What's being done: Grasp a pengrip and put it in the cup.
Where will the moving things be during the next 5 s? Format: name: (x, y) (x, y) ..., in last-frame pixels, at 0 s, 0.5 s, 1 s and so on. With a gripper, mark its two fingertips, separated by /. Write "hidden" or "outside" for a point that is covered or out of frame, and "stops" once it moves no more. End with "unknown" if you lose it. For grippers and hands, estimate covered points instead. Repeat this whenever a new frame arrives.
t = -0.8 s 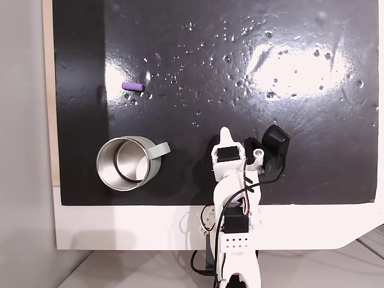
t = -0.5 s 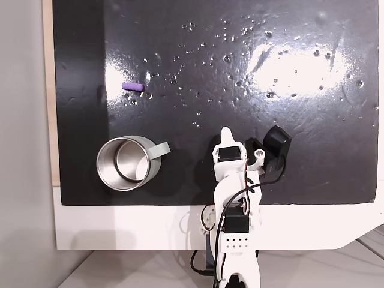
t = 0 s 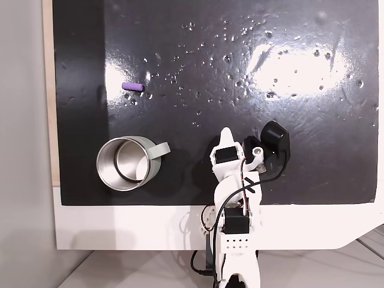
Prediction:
gripper: (231, 128)/(231, 128) (223, 127)/(223, 127) (220, 106)/(220, 106) (210, 69)/(210, 69) (193, 60)/(193, 60) (173, 51)/(173, 51) (156, 57)/(156, 57) (139, 68)/(139, 68) (133, 78)/(133, 78) (129, 74)/(123, 78) (131, 83)/(119, 94)

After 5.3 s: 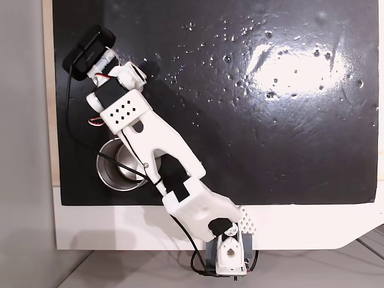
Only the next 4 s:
gripper: (132, 83)/(121, 96) (131, 79)/(121, 93) (139, 85)/(130, 97) (143, 83)/(143, 84) (145, 71)/(144, 71) (127, 85)/(126, 86) (101, 137)/(101, 138) (113, 163)/(113, 163) (113, 164)/(95, 177)

